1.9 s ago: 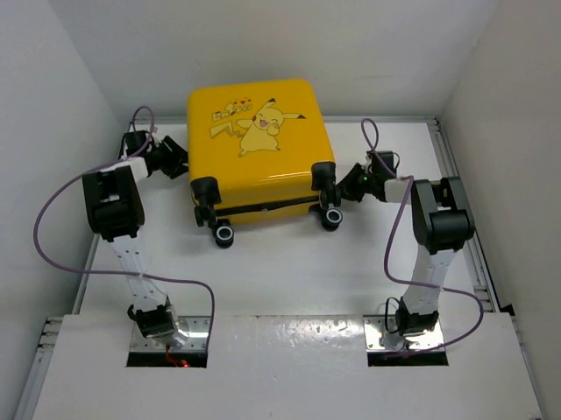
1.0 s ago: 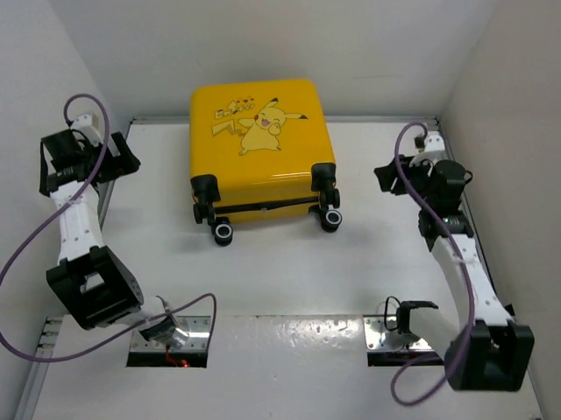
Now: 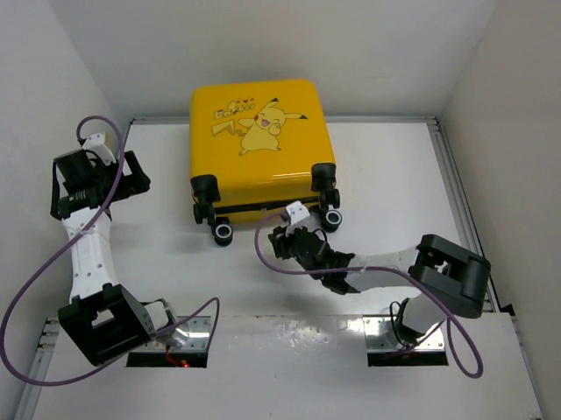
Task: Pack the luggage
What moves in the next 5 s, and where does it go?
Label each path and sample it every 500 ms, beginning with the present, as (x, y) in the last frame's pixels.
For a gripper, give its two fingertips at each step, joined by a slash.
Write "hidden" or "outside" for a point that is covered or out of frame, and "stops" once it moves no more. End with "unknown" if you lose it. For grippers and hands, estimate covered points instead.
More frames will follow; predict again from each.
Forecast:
yellow Pikachu suitcase: (262, 157) (262, 157) (262, 157) (262, 157) (262, 157) (262, 157) (262, 157) (261, 157) (261, 157) (259, 153) (261, 145)
robot's left gripper: (118, 187)/(149, 179) (116, 188)/(146, 180) (117, 189)/(146, 180) (117, 192)/(145, 183) (146, 195)/(172, 195) (195, 201)/(219, 206) (193, 205)/(220, 203) (201, 203)/(216, 200) (201, 204)/(216, 200) (205, 204)/(219, 198) (203, 192)/(216, 187)
robot's right gripper: (269, 235)/(278, 230) (258, 224)/(267, 221) (256, 217)/(266, 215) (259, 211)/(262, 210) (262, 211)/(262, 211) (262, 211)/(262, 211) (263, 210)/(263, 210) (263, 209)/(263, 209) (283, 207)/(283, 207) (321, 201)/(321, 201) (333, 189)/(333, 189)

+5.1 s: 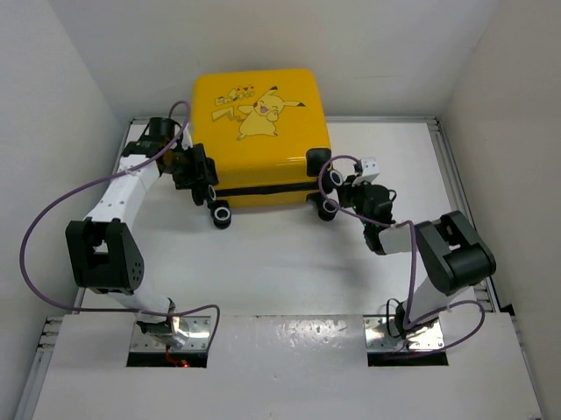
yellow Pikachu suitcase: (261, 144) (260, 137) (257, 135) (257, 135) (255, 135) (247, 137) (239, 140) (218, 145) (215, 146) stops
robot's left gripper: (199, 188)/(213, 184) (192, 173)/(207, 171) (184, 169)/(199, 169) (179, 169)/(199, 169) (168, 164)/(197, 164) (159, 158)/(188, 156) (151, 131)/(181, 136) (187, 154)/(210, 173) (187, 164)/(209, 184) (187, 164)/(209, 184) (200, 169)/(220, 190)
robot's right gripper: (339, 182)/(339, 182) (336, 155)/(336, 155) (329, 116)/(329, 116) (326, 108)/(326, 108) (327, 117)/(327, 117) (318, 124)/(318, 124) (309, 134)/(309, 134) (287, 155)/(287, 155) (287, 156)/(287, 156) (286, 152)/(286, 152) (286, 150)/(286, 150)

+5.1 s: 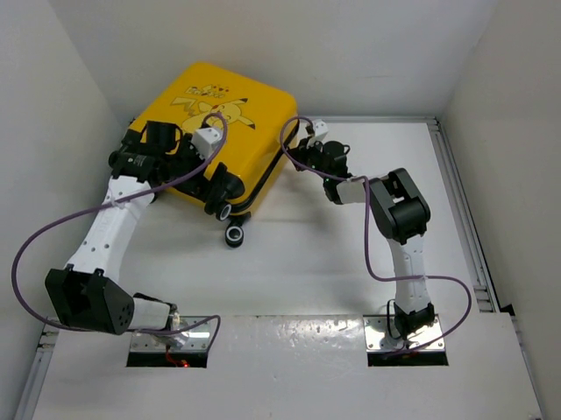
yellow Pikachu suitcase: (211, 144) (211, 144) (208, 145) (197, 152) (193, 152) (191, 149) (190, 146) (190, 144) (190, 143) (187, 146) (176, 155)
robot's left gripper: (204, 171)/(225, 192) (214, 203)/(237, 218) (211, 202)/(223, 211) (168, 208)/(179, 220) (150, 212)/(160, 224) (150, 205)/(160, 216) (149, 203)/(158, 215) (150, 200)/(159, 212) (148, 196)/(158, 210) (139, 191)/(151, 205) (117, 205)/(130, 219)
robot's right gripper: (286, 150)/(286, 150) (285, 149)/(285, 149) (273, 165)/(273, 165) (254, 187)/(254, 187) (257, 187)/(257, 187) (282, 162)/(282, 162) (289, 140)/(289, 140) (275, 120)/(275, 120) (270, 119)/(270, 119) (272, 136)/(272, 136) (257, 152)/(257, 152)

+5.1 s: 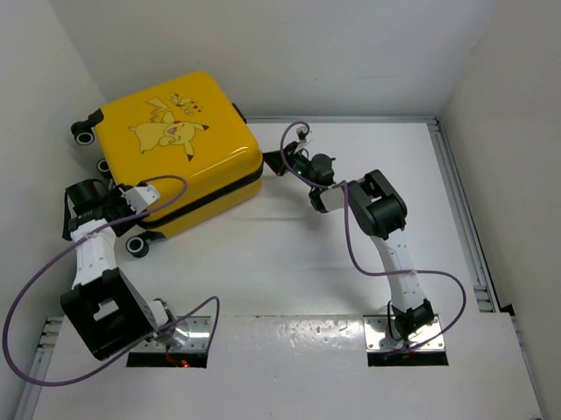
yellow Pikachu suitcase: (173, 157) (170, 147) (168, 142) (168, 142) (166, 144) (166, 147) (166, 149) (166, 150) (166, 151) (166, 151) (170, 153)
robot's left gripper: (116, 206)/(128, 220) (117, 196)/(129, 209) (120, 192)/(133, 205) (111, 186)/(141, 195) (80, 110)/(100, 112) (96, 92)/(115, 87) (75, 114)/(90, 106) (74, 148)/(96, 147) (90, 188)/(108, 193) (116, 195)/(129, 207) (118, 196)/(125, 212)
robot's right gripper: (258, 155)/(258, 155) (258, 148)/(258, 148) (249, 128)/(249, 128) (248, 128)/(248, 128) (249, 133)/(249, 133) (248, 143)/(248, 143) (247, 146)/(247, 146) (249, 152)/(249, 152) (250, 156)/(250, 156) (251, 157)/(251, 157) (252, 164)/(252, 164)

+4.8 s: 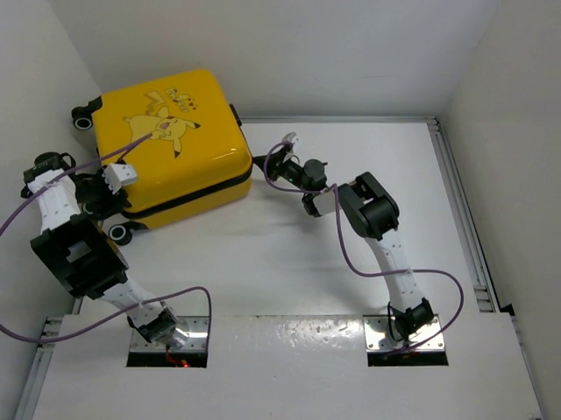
yellow Pikachu suitcase: (167, 151) (178, 156) (187, 160) (181, 154) (176, 150) (176, 145) (177, 143) (177, 143) (177, 143) (174, 143) (146, 166)
robot's left gripper: (119, 197)/(126, 211) (118, 198)/(124, 215) (125, 198)/(129, 217) (127, 199)/(133, 218) (127, 197)/(132, 215) (127, 191)/(132, 220) (118, 158)/(137, 186) (92, 136)/(130, 152) (102, 128)/(138, 138) (97, 133)/(134, 143) (108, 141)/(144, 151)
robot's right gripper: (251, 159)/(251, 159) (258, 175)/(258, 175) (265, 186)/(265, 186) (262, 160)/(262, 160) (253, 130)/(253, 130) (258, 121)/(266, 117) (288, 129)/(301, 126) (301, 93)/(308, 99) (263, 135)/(270, 147) (250, 135)/(254, 144) (222, 190)/(223, 192)

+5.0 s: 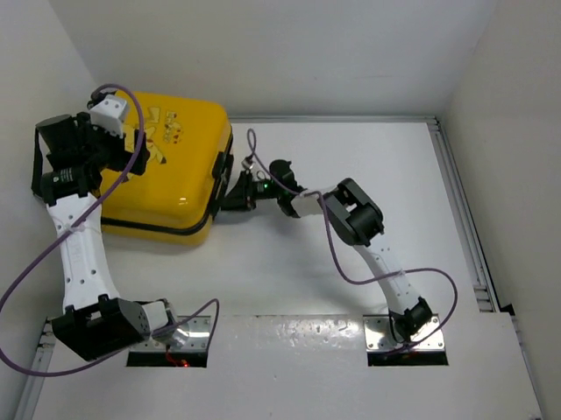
robot's left gripper: (116, 141)/(151, 153) (204, 186)/(225, 211) (201, 188)/(220, 197) (152, 163)/(181, 166) (147, 170)/(175, 170) (145, 172)/(173, 172) (143, 171)/(171, 169) (144, 168)/(169, 167) (145, 166)/(179, 169) (220, 161)/(249, 177) (229, 166)/(255, 176)
robot's right gripper: (219, 204)/(221, 207) (299, 167)/(311, 171) (308, 181)/(316, 181) (245, 180)/(248, 175) (222, 189)/(226, 182) (218, 184)/(221, 177) (217, 177)/(217, 177) (218, 146)/(218, 146) (232, 140)/(238, 137) (306, 126)/(315, 123) (337, 158)/(346, 157)

